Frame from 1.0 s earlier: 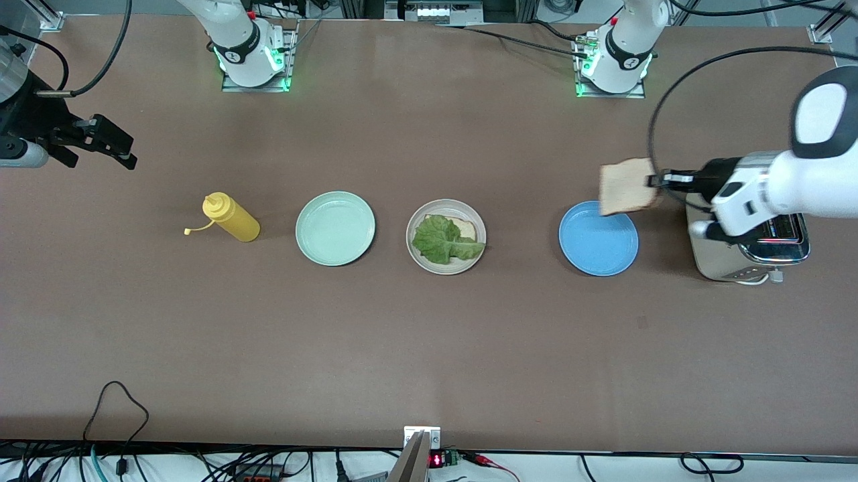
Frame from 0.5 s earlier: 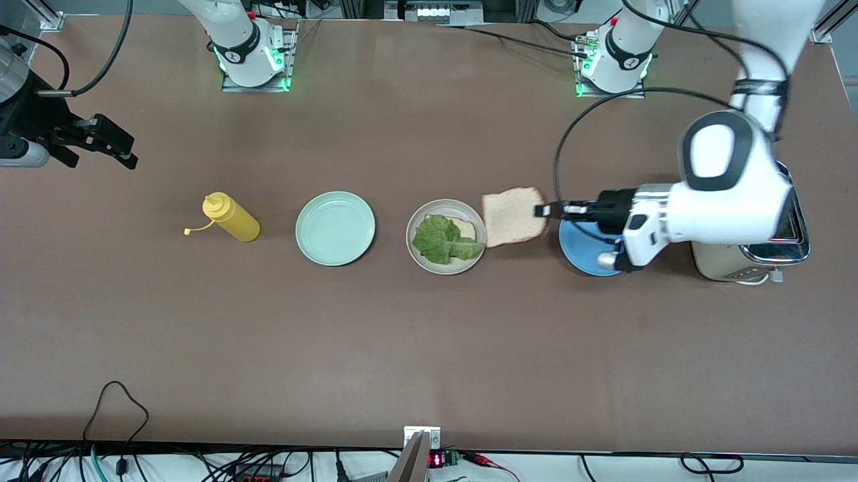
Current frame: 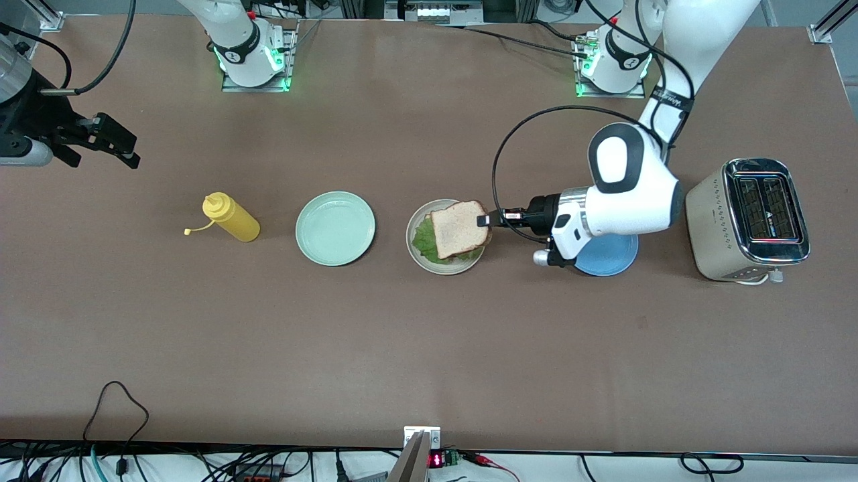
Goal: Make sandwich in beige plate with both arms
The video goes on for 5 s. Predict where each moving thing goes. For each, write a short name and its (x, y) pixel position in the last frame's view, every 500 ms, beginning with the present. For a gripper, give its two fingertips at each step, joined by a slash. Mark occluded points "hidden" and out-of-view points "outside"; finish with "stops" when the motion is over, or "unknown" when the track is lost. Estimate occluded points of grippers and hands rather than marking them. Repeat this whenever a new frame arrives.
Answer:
robot's left gripper: (478, 222)/(480, 222) (467, 225)/(468, 226) (464, 226)/(465, 227) (463, 224)/(469, 230) (472, 225)/(484, 240) (518, 219)/(531, 241) (553, 209)/(574, 232) (609, 207)/(641, 227) (665, 203)/(712, 219) (711, 184)/(767, 189) (717, 164)/(773, 168)

